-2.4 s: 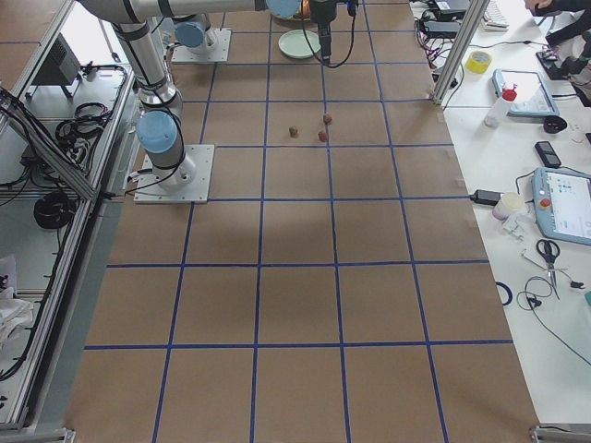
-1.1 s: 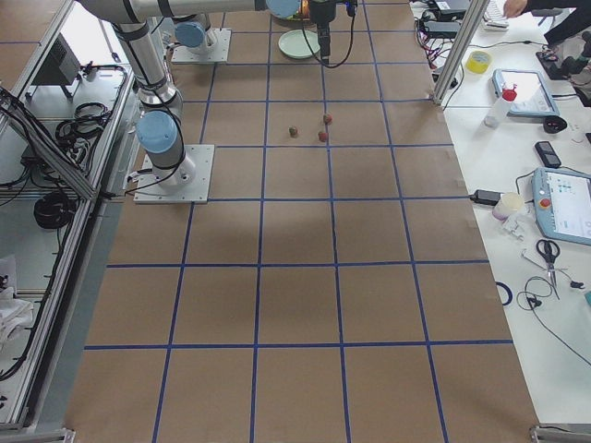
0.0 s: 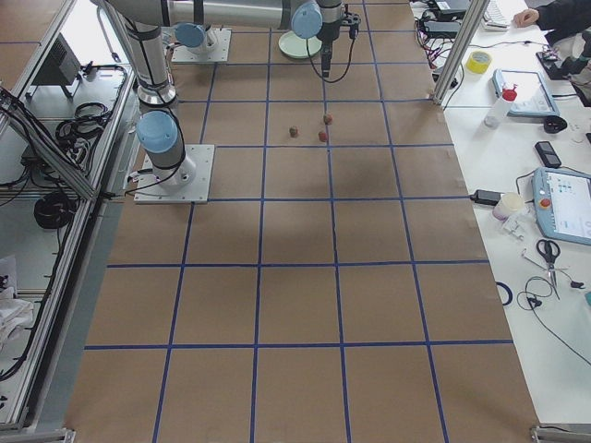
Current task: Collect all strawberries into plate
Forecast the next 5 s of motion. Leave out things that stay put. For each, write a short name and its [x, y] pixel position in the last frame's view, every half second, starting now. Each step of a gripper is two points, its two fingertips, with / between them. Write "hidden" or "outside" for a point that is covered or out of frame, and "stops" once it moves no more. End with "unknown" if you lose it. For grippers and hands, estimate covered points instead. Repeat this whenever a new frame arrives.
red strawberry: [327, 119] [327, 119] [327, 119] [327, 119] [327, 119] [327, 116] [328, 113] [307, 92] [298, 85] [297, 87] hidden
robot's right gripper: [326, 59]/[325, 76] [328, 82]/[326, 99] [329, 99]/[327, 115] [329, 107]/[326, 122] [326, 112]/[324, 125] [325, 117]/[324, 123] [325, 104]/[324, 110] [306, 83]/[305, 89] [296, 82]/[294, 88] [299, 75]/[296, 89] [306, 90]/[301, 106]

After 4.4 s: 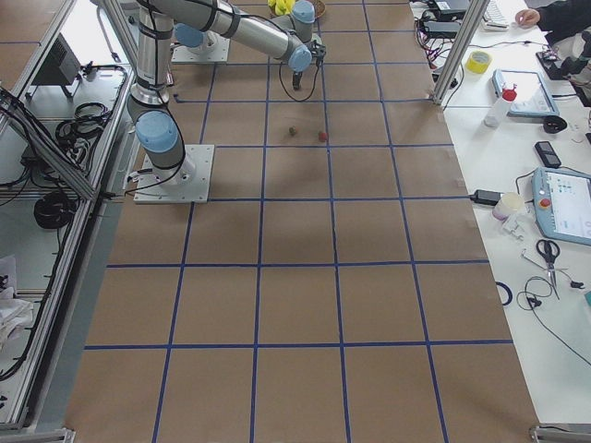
red strawberry: [294, 132] [294, 132] [294, 131] [294, 128] [294, 126] [299, 109] [304, 93] [306, 93] [308, 93] hidden hidden
robot's right gripper: [298, 76]/[295, 89] [306, 85]/[302, 101] [298, 114]/[294, 129] [293, 121]/[289, 135] [293, 126]/[292, 132] [301, 108]/[299, 114] [305, 89]/[303, 95] [308, 87]/[306, 95] [320, 82]/[316, 98] [328, 109]/[325, 126] [324, 127]/[322, 141]

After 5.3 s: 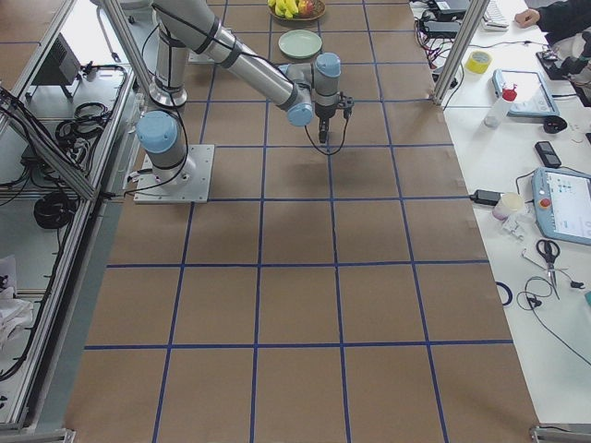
red strawberry: [322, 136] [321, 119] [319, 102] [318, 95] [316, 87] [314, 80] stops
robot's left gripper: outside outside outside outside outside outside outside outside outside outside/[311, 3] [322, 18]/[327, 28]
robot's right gripper: [323, 131]/[322, 143] [326, 130]/[325, 136] [321, 98]/[320, 104] [308, 78]/[307, 84] [307, 79]/[306, 86] [309, 73]/[306, 86] [311, 61]/[308, 78] [323, 51]/[321, 69] [329, 43]/[331, 62] stops

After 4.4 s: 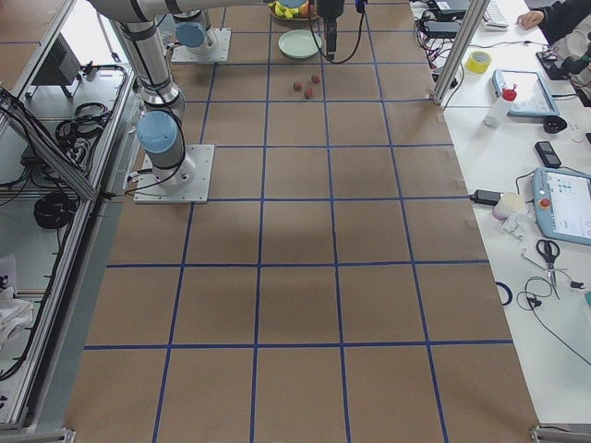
red strawberry: [316, 79] [316, 79] [316, 79] [316, 79] [316, 79] [316, 79] hidden hidden hidden [305, 42] hidden
robot's left gripper: outside/[309, 0] [321, 14]/[326, 24] [323, 38]/[328, 46] [320, 57]/[326, 66] [316, 69]/[321, 77] [311, 75]/[314, 82] [315, 76]/[317, 79] [324, 60]/[326, 63] [313, 34]/[316, 38] [301, 31]/[303, 36] [306, 28]/[311, 40]

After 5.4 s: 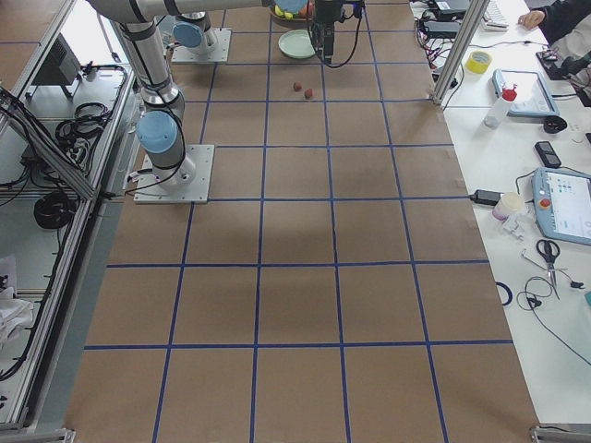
red strawberry: [297, 87] [297, 87] [297, 87] [297, 87] [296, 88] [295, 89] [295, 90] [295, 89] [295, 88] [296, 86] [303, 76]
robot's left gripper: [312, 45]/[318, 55] [304, 66]/[311, 75] [299, 77]/[304, 85] [297, 81]/[301, 87] [300, 82]/[302, 84] [314, 69]/[314, 69] [301, 76]/[305, 80] [292, 80]/[299, 89] [288, 83]/[294, 91] [289, 85]/[293, 90] [295, 80]/[298, 84]

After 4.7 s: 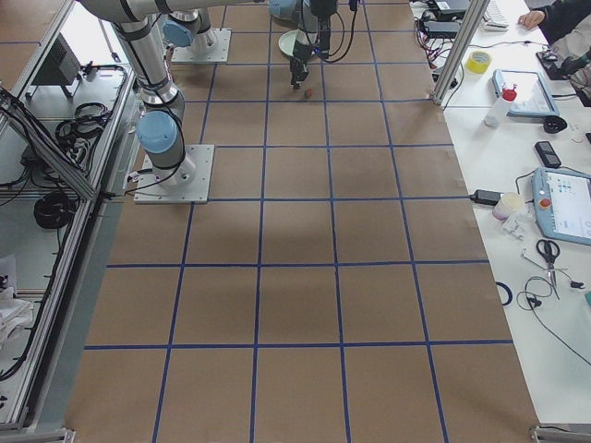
red strawberry: [296, 86] [308, 69] [309, 49] [305, 38] [298, 41] stops
robot's left gripper: [291, 85]/[294, 89] [302, 70]/[305, 73] [310, 36]/[312, 40] [299, 25]/[303, 31] [306, 22]/[314, 33] [314, 45]/[323, 53] [314, 72]/[325, 80] [313, 82]/[324, 89] [313, 80]/[325, 87] [311, 83]/[323, 90] [305, 87]/[317, 95]

